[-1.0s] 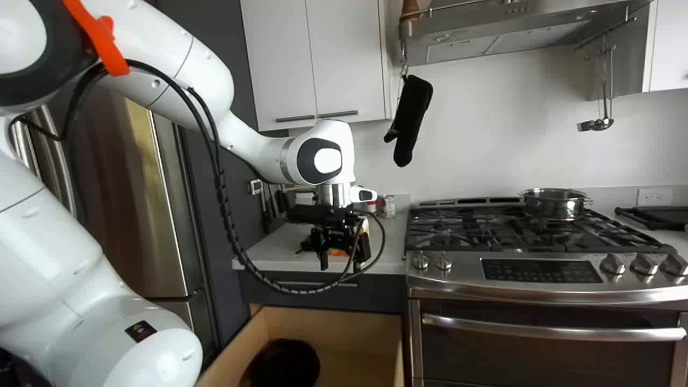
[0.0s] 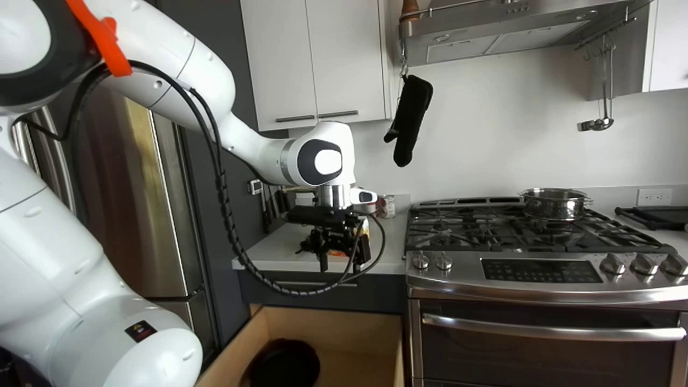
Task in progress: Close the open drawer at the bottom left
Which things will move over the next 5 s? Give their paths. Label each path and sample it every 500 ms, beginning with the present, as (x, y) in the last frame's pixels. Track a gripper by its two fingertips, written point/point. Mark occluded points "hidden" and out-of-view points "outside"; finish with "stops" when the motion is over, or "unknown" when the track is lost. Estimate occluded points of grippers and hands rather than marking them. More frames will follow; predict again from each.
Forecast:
gripper: (357, 278)/(327, 272) (338, 331)/(305, 321) (344, 376)/(308, 368) outside outside outside outside outside outside outside (357, 376)/(356, 376)

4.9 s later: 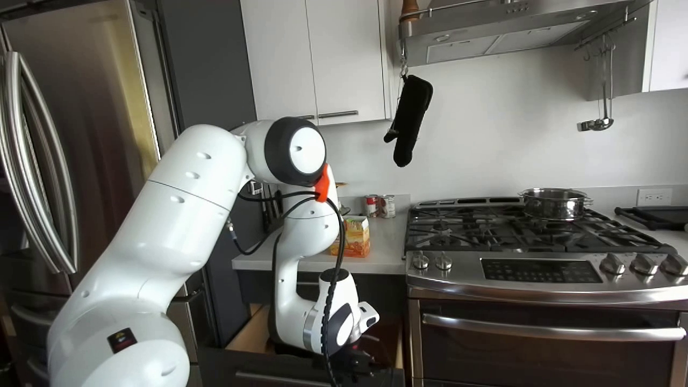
dark gray drawer with wooden interior: (313, 356) (317, 351) (320, 348) (321, 347) (323, 346) stops
gripper: (356, 380)/(356, 380) (365, 359)/(364, 359) (364, 359)/(364, 359) (366, 341)/(366, 341) (367, 334)/(367, 334) (369, 330)/(369, 330) (372, 326)/(371, 326) (371, 322)/(370, 322) (370, 328)/(370, 328) (376, 337)/(368, 337) (369, 316)/(345, 317)

